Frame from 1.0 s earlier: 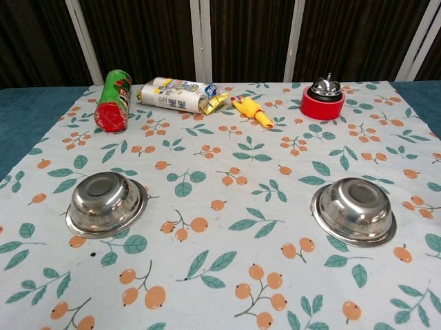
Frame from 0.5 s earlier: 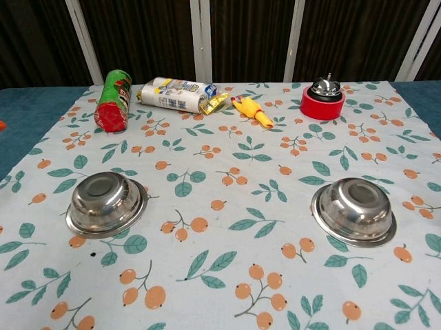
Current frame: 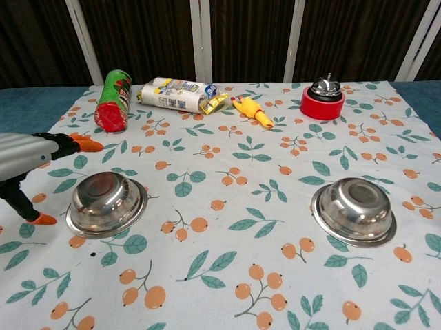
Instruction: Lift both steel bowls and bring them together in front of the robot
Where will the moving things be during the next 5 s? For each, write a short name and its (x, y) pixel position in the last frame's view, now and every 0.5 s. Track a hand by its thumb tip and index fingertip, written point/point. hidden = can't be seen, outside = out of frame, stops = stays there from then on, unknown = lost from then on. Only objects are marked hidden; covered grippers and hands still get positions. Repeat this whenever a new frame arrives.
steel bowl: (107, 205) (113, 203) (118, 197) (110, 175) (66, 123) (43, 102) (44, 105) (50, 108) (60, 102) (75, 83) (107, 97)
steel bowl: (354, 212) (354, 212) (354, 212) (354, 212) (354, 212) (354, 212) (353, 212) (352, 212) (348, 188) (349, 115) (311, 99)
left robot hand: (56, 221)/(103, 147) (83, 226)/(126, 160) (96, 223)/(136, 164) (88, 204)/(127, 140) (51, 158)/(84, 85) (33, 142)/(62, 64) (34, 144)/(64, 67) (39, 146)/(70, 68) (48, 142)/(80, 60) (67, 131)/(97, 32) (94, 143)/(128, 47)
right robot hand: outside outside outside outside (426, 211)/(392, 145) (364, 232)/(322, 167) (356, 237)/(318, 177) (355, 235)/(320, 181) (350, 207)/(322, 153) (348, 109)/(351, 79) (314, 72)/(316, 84)

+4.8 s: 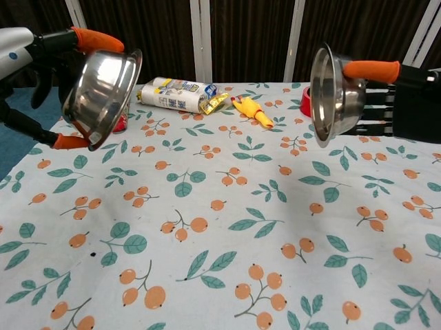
steel bowl: (103, 98) (114, 97) (136, 110) (148, 114) (133, 99) (145, 103) (160, 105) (152, 96) (131, 95) (117, 130) (121, 180)
steel bowl: (337, 95) (271, 106) (212, 108) (192, 101) (249, 99) (242, 97) (206, 91) (228, 81) (295, 91) (335, 148) (339, 200)
left robot hand: (90, 143)/(124, 48) (100, 143)/(135, 45) (121, 155)/(160, 58) (133, 160)/(171, 59) (116, 146)/(156, 44) (126, 147)/(168, 49) (143, 151)/(183, 51) (134, 145)/(180, 41) (110, 142)/(163, 44) (96, 169)/(150, 88) (96, 211)/(148, 144)
right robot hand: (343, 69)/(342, 81) (271, 76)/(277, 88) (206, 76)/(217, 94) (187, 68)/(201, 89) (246, 70)/(254, 87) (239, 65)/(248, 86) (210, 56)/(223, 82) (237, 49)/(248, 74) (295, 75)/(303, 71) (338, 160)/(318, 119) (352, 226)/(307, 169)

